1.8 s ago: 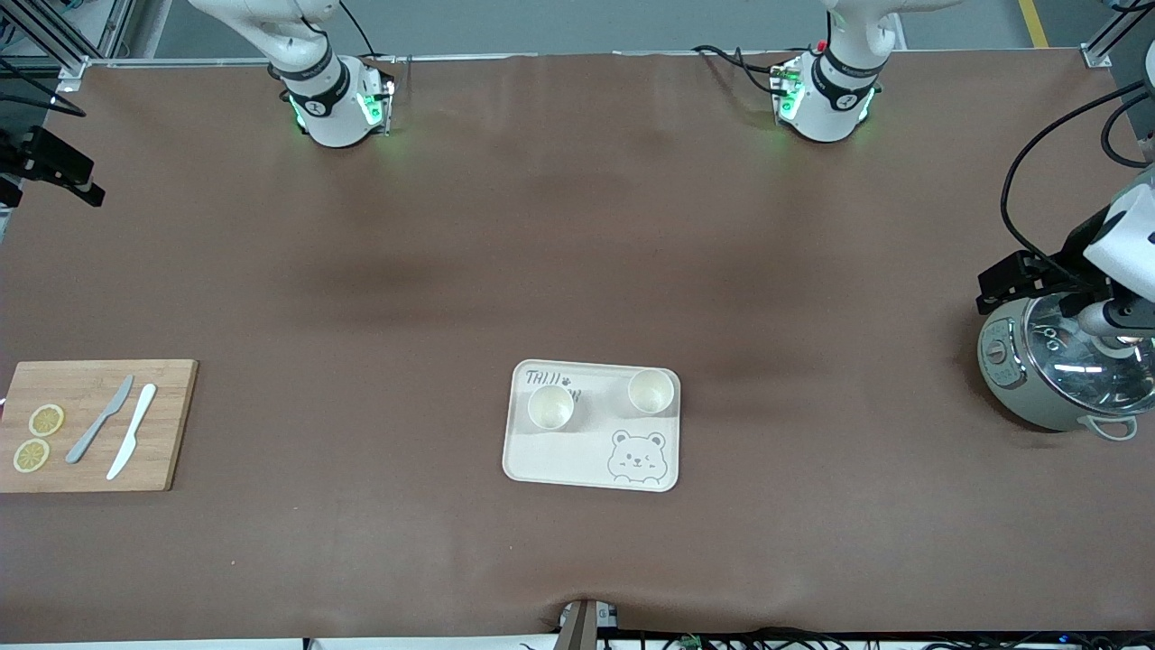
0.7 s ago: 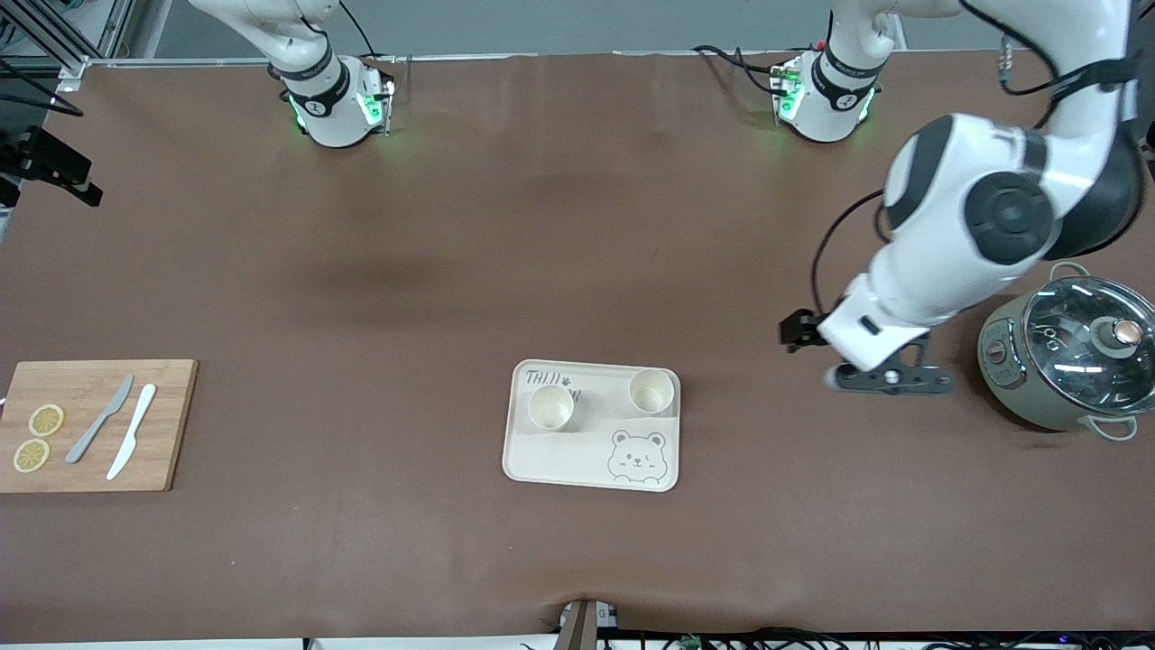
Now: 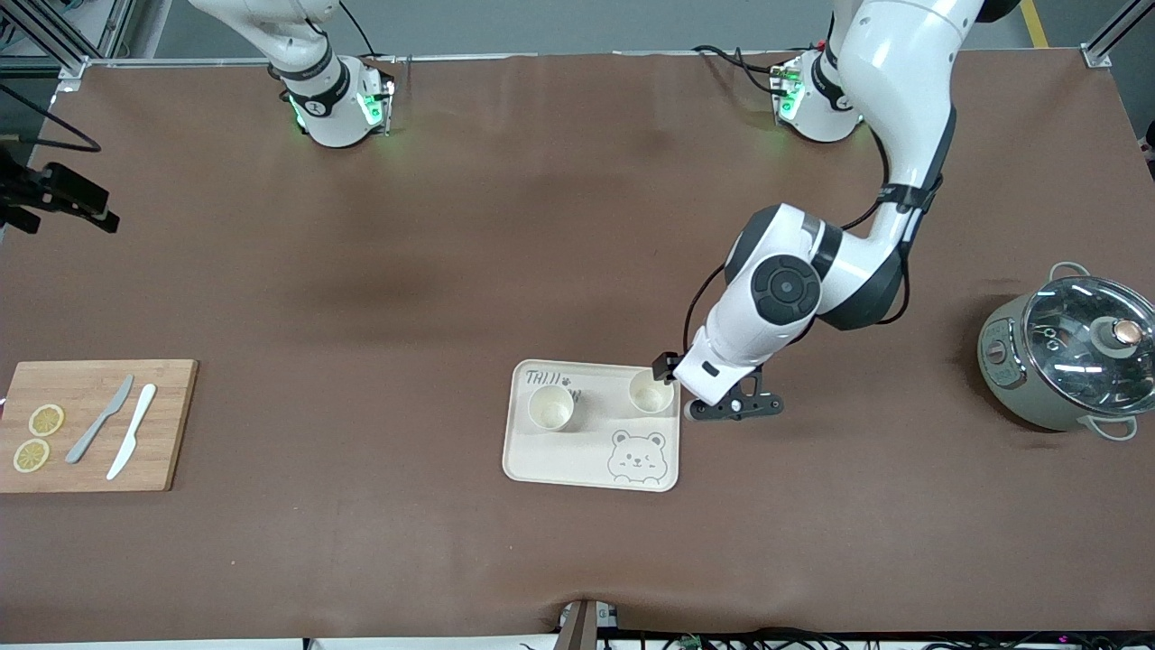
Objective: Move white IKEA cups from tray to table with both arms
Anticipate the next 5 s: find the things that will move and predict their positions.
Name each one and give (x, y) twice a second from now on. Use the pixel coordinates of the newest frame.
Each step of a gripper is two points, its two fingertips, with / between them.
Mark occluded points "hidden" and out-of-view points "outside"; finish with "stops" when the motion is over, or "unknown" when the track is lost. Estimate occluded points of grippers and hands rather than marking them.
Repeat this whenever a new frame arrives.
white cup: (650, 390) (650, 390) (650, 390) (650, 390) (650, 390) (652, 396) (676, 397) (751, 384) (846, 376) (890, 372) (865, 364)
robot's left gripper: (667, 380)/(720, 376) (654, 392)/(705, 388) (643, 392)/(693, 391) (648, 395)/(698, 395) (650, 401)/(694, 399) (663, 403)/(671, 402) (686, 411)/(688, 411) (760, 381)/(762, 380) (906, 372)/(908, 371) (904, 379)/(906, 379) (874, 371)/(875, 371)
robot's right gripper: (42, 227)/(115, 226) (117, 280)/(184, 272) (297, 332)/(358, 331) (391, 364)/(447, 369) (443, 377)/(496, 384) (479, 386)/(530, 392) (495, 398)/(544, 403) (504, 399)/(552, 404) (503, 400)/(551, 404) (515, 404)/(551, 407) (531, 408)/(533, 408)

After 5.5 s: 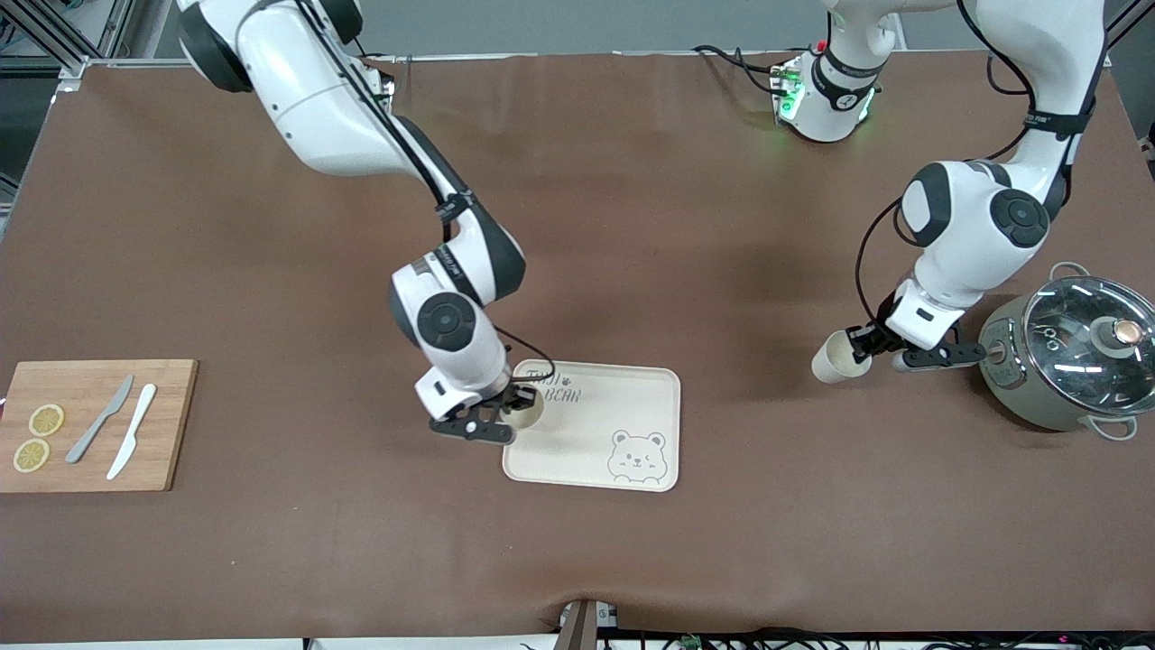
white cup: (522, 404) (413, 407) (320, 410) (304, 412) stops
white cup: (841, 356) (832, 353) (834, 354) (836, 352) (834, 346) (827, 338) (824, 335) stops
robot's left gripper: (858, 360)/(859, 360) (852, 358)/(853, 357) (851, 358)/(853, 358) (859, 359)/(861, 359) (848, 348)/(850, 348) (842, 341)/(843, 341) (839, 340)/(840, 339) (836, 338)/(838, 338) (835, 338)/(837, 338) (835, 343)/(871, 341) (879, 354)/(932, 348)
robot's right gripper: (505, 408)/(507, 409) (393, 412)/(395, 412) (296, 418)/(299, 417) (275, 424)/(277, 423) (280, 426)/(282, 425) (285, 428)/(287, 427) (260, 437)/(296, 425) (206, 419)/(262, 401) (88, 315)/(161, 303) (27, 278)/(106, 271) (17, 281)/(96, 278)

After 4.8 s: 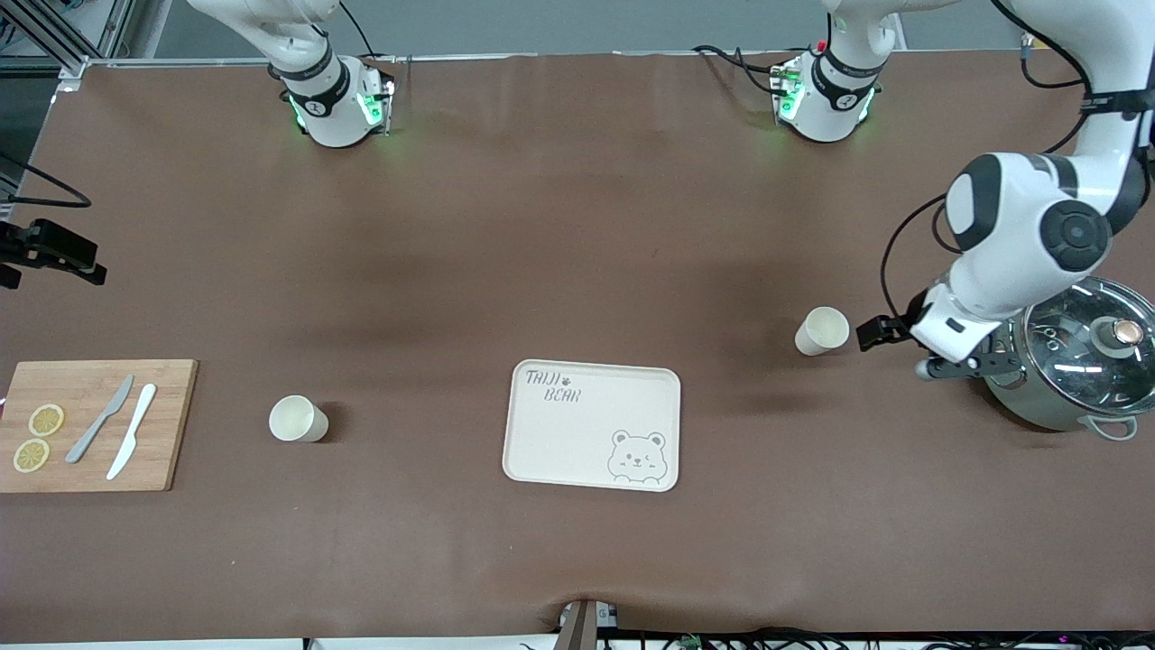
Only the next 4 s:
robot's left gripper: (862, 347)/(915, 342) (909, 365)/(966, 358) (960, 392)/(1018, 381) (947, 337)/(1011, 330) (972, 230)/(1049, 227) (958, 246)/(1038, 252) (956, 253)/(1036, 265) stops

